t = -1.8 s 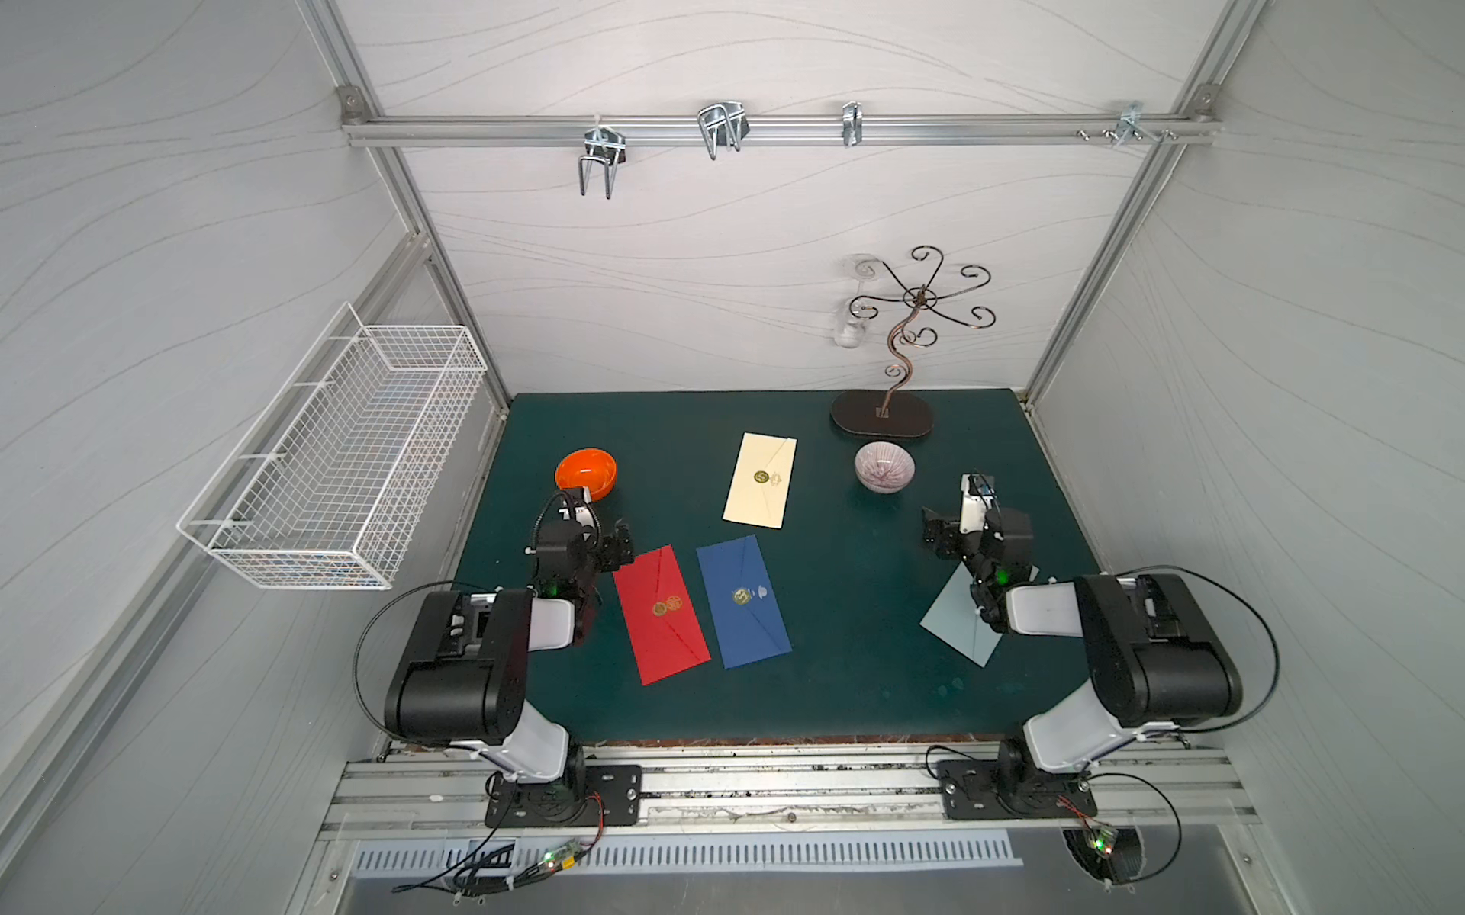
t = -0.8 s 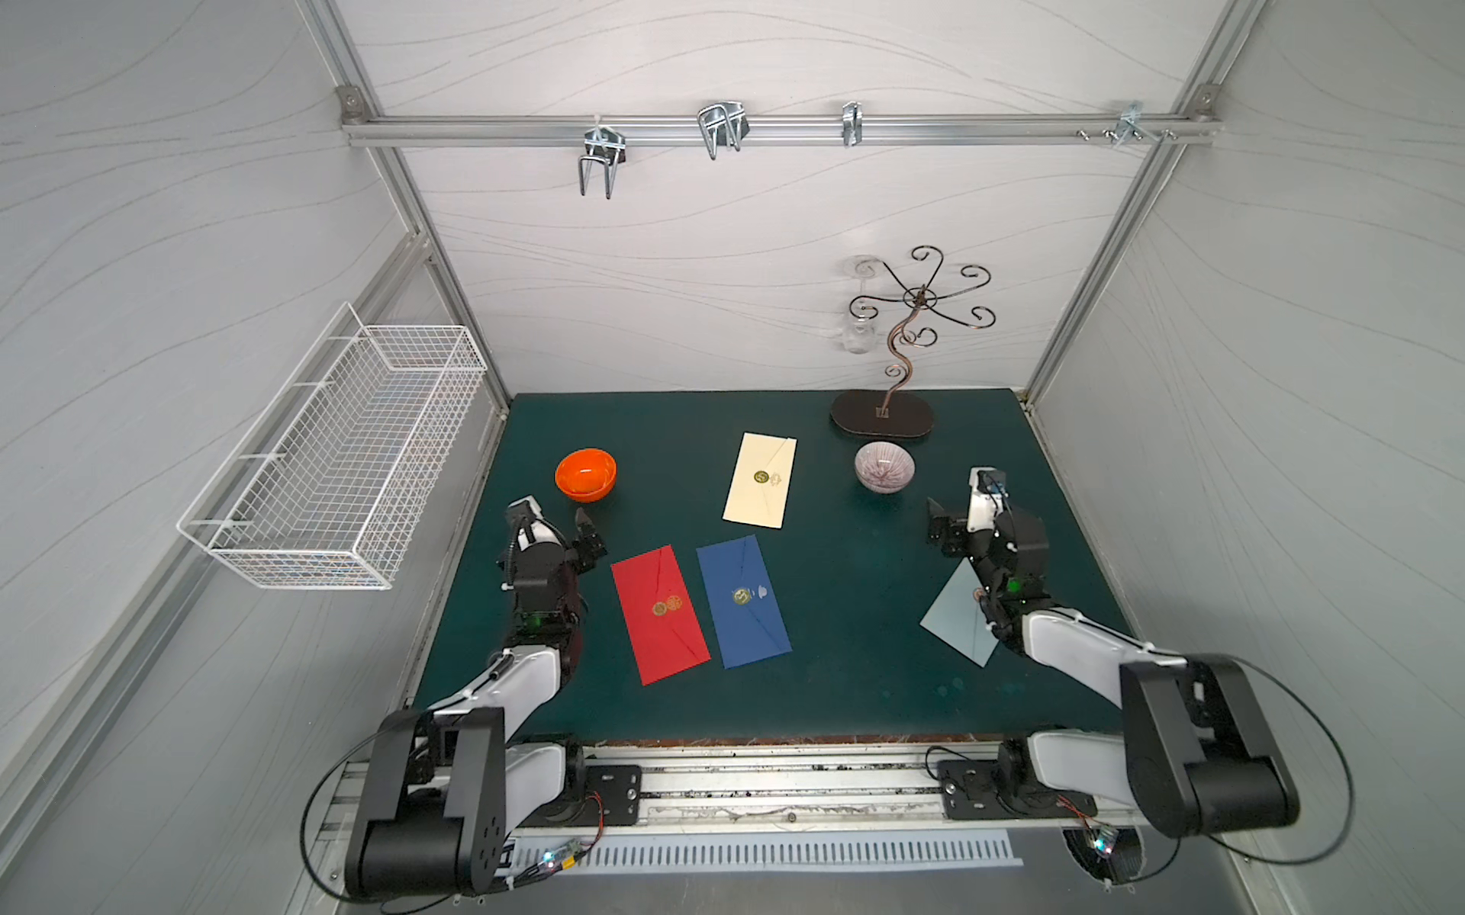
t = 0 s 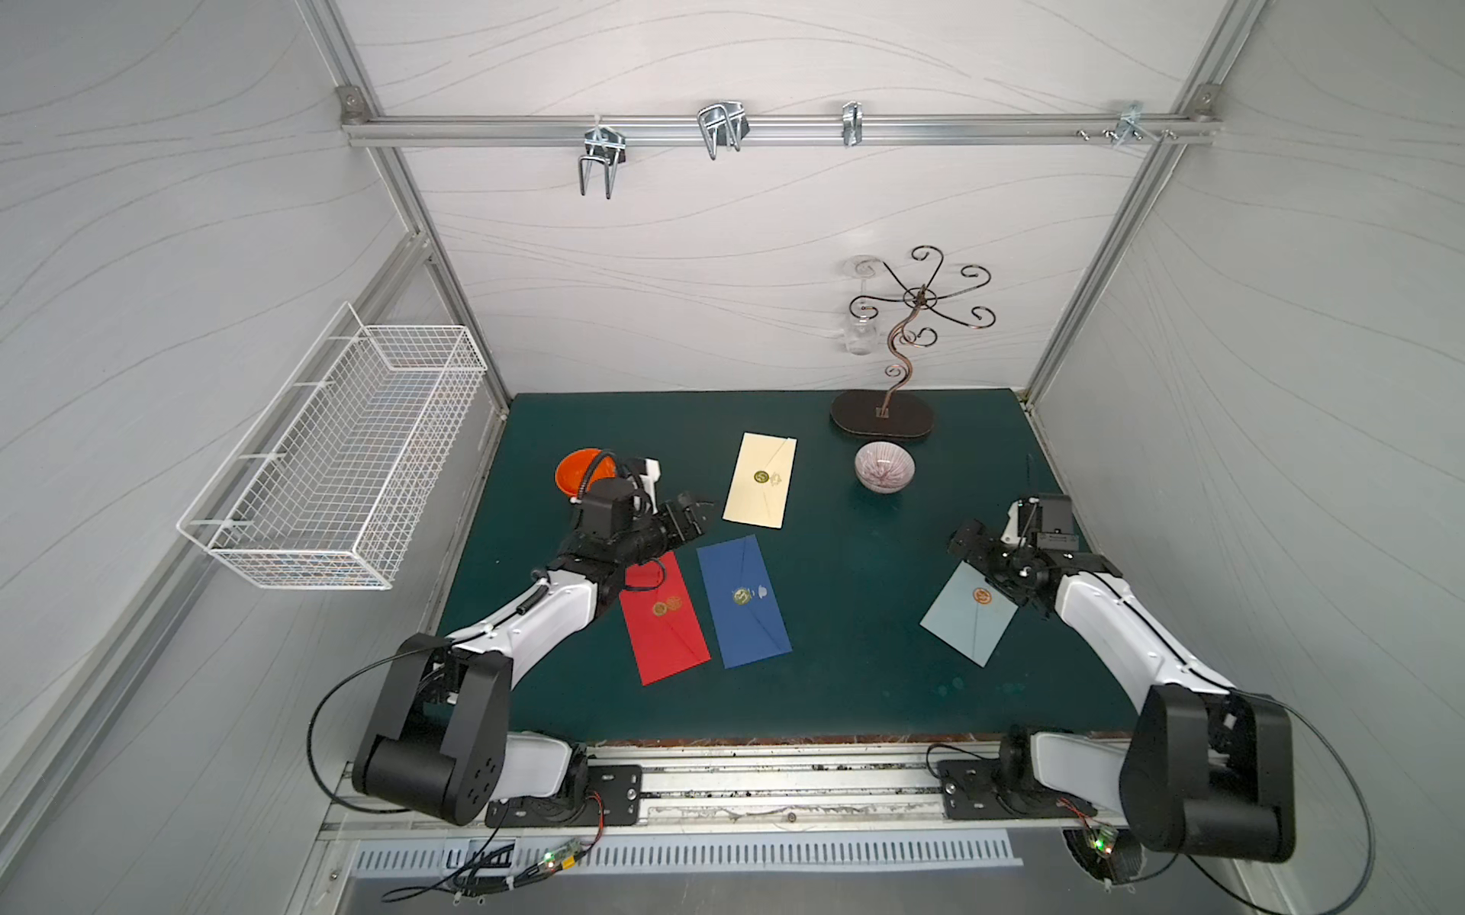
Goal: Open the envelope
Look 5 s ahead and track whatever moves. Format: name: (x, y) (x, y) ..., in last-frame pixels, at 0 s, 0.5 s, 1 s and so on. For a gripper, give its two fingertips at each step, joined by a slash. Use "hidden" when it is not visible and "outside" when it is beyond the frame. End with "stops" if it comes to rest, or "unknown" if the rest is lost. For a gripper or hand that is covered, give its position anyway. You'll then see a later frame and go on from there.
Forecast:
light blue envelope: (973, 599) (973, 599) (973, 599) (973, 599) (973, 599) (969, 604) (969, 616) (971, 624) (964, 625) (944, 625) (922, 620)
robot's left gripper: (691, 520)/(722, 504) (814, 553)/(852, 556) (817, 553)/(857, 556) (810, 551)/(852, 553) (815, 556)/(857, 559) (828, 566)/(870, 572) (830, 572)/(871, 578) (846, 590)/(886, 597) (851, 594)/(891, 602) (843, 617)/(882, 625) (836, 619)/(875, 625)
robot's right gripper: (950, 541)/(994, 574) (986, 552)/(1023, 594) (972, 558)/(1008, 600) (925, 555)/(963, 588) (995, 545)/(1031, 588) (971, 535)/(1000, 576) (955, 549)/(990, 590) (978, 553)/(1011, 596) (979, 550)/(1009, 595) (934, 583)/(968, 626) (893, 589)/(930, 623)

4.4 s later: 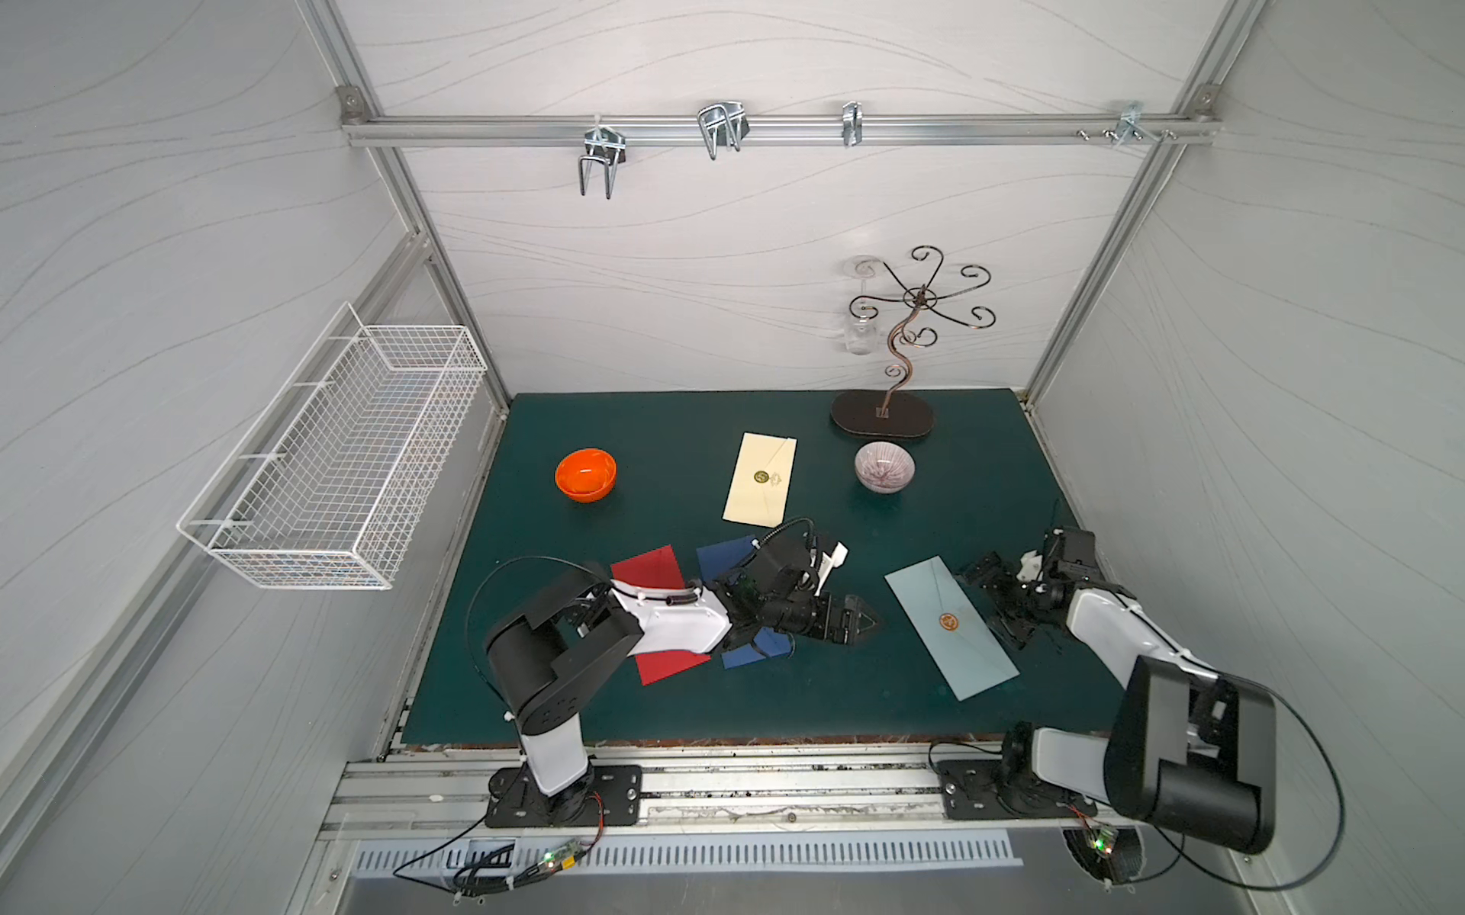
light blue envelope: (950, 627) (928, 621) (905, 616) (890, 614) (878, 613) stops
robot's left gripper: (843, 618)/(882, 626) (839, 622)/(877, 629) (824, 609)/(863, 610) (812, 597)/(851, 594) (806, 608)/(842, 607) (815, 602)/(850, 602) (850, 613)/(876, 614) (845, 619)/(868, 618) stops
robot's right gripper: (952, 576)/(983, 622) (896, 589)/(933, 624) (901, 585)/(935, 617) (888, 594)/(923, 617) (883, 593)/(916, 617) (874, 585)/(907, 609) (888, 610)/(920, 637) stops

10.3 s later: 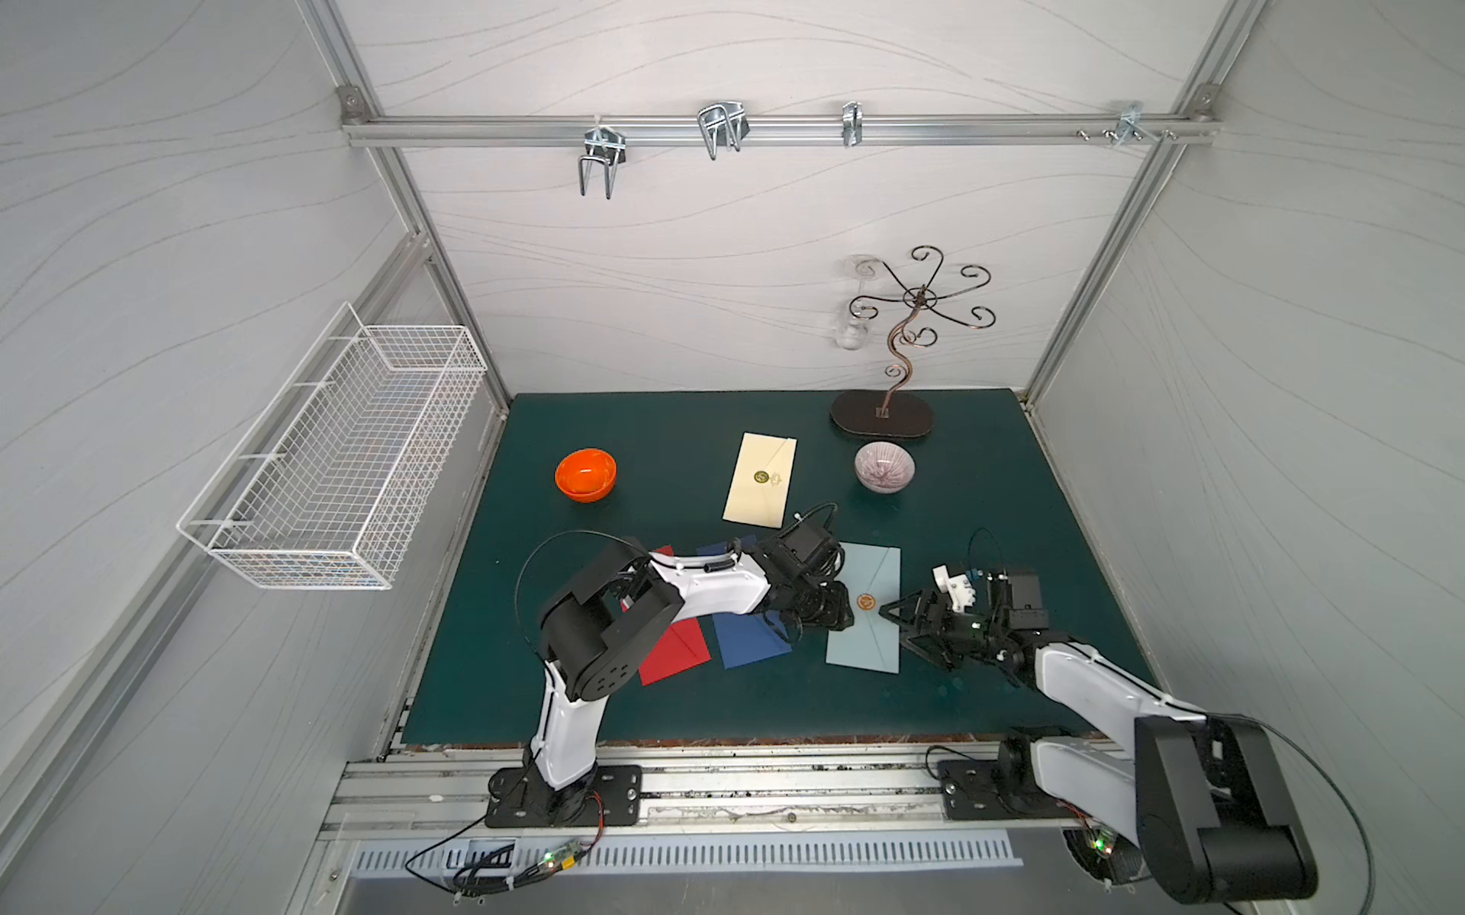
robot's left gripper: (833, 622)/(854, 624) (833, 622)/(854, 623) (835, 622)/(856, 623) (834, 622)/(856, 623) (826, 602)/(854, 606) (793, 586)/(843, 596) (763, 581)/(809, 579) (732, 568)/(777, 556) (822, 583)/(865, 581) (827, 608)/(868, 606) (825, 607)/(861, 604)

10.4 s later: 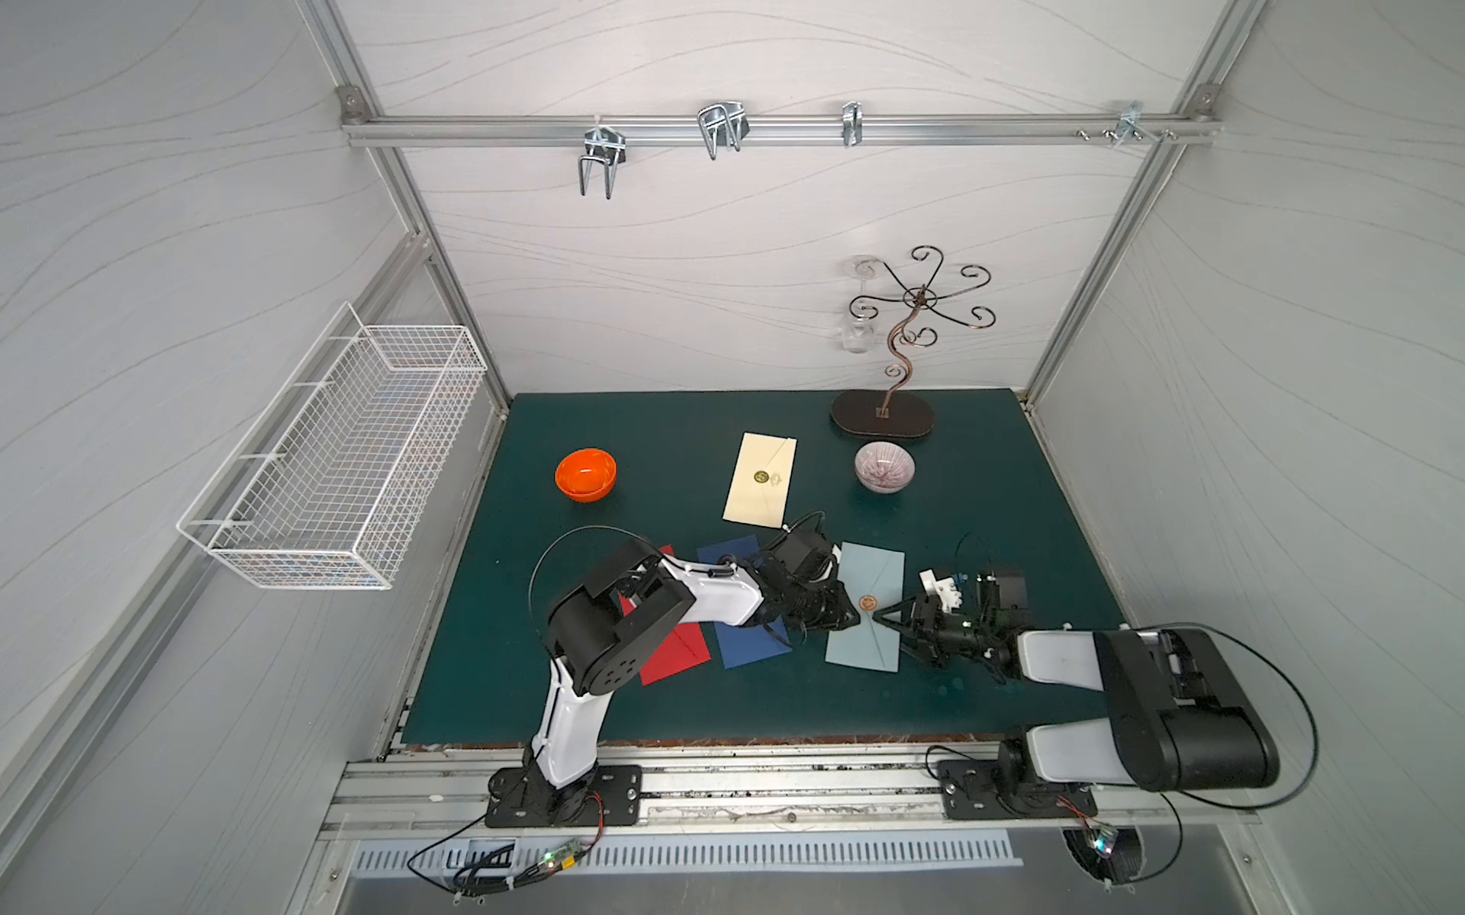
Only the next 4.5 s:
light blue envelope: (865, 606) (865, 602) (875, 566) (865, 538) (824, 554) (820, 547) (822, 553) (817, 564) (820, 575) (824, 586)
robot's left gripper: (850, 623)/(861, 622) (846, 622)/(857, 621) (815, 571)/(843, 572) (740, 546)/(777, 550) (744, 528)/(766, 529) (770, 529)/(785, 527) (798, 524)/(802, 524) (795, 522)/(796, 522) (807, 539)/(807, 539) (819, 547)/(820, 547)
robot's right gripper: (873, 618)/(881, 637) (873, 625)/(876, 631) (889, 591)/(889, 591) (880, 575)/(880, 575) (845, 589)/(845, 588) (840, 584)/(840, 583) (843, 591)/(843, 591) (840, 599)/(841, 598) (846, 595)/(855, 590) (870, 572)/(909, 576)

